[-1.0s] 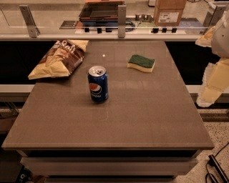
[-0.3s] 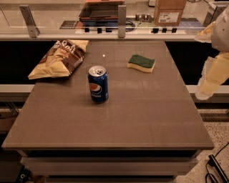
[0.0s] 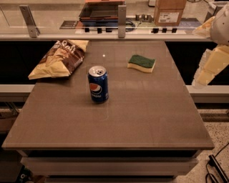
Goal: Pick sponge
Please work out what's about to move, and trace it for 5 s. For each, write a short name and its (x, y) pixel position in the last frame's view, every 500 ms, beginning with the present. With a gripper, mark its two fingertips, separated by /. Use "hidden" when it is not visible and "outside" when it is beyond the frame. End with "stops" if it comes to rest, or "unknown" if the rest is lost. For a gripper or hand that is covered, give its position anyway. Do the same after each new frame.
robot gripper: (196, 85)/(194, 33) (187, 78)/(191, 31) (179, 76)/(190, 34) (174, 76)/(189, 40) (171, 76)/(186, 44) (169, 77)/(183, 47) (168, 76)/(180, 48) (167, 75)/(178, 48) (166, 73)/(176, 48) (161, 74)/(171, 50) (156, 75)/(165, 51)

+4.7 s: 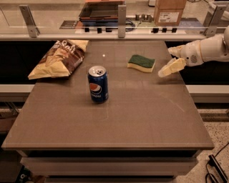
green and yellow sponge: (141, 64) (141, 64) (141, 64) (141, 64) (141, 63) (141, 62) (141, 61) (141, 60) (140, 58) (139, 55) (140, 50)
robot gripper: (160, 74)/(169, 50) (154, 75)/(163, 52) (149, 76)/(157, 54) (145, 75)/(154, 54) (143, 72)/(151, 54) (142, 68)/(148, 55) (142, 66)/(147, 54) (142, 66)/(147, 54) (141, 64)/(146, 52) (141, 61)/(145, 48) (141, 56)/(145, 43)

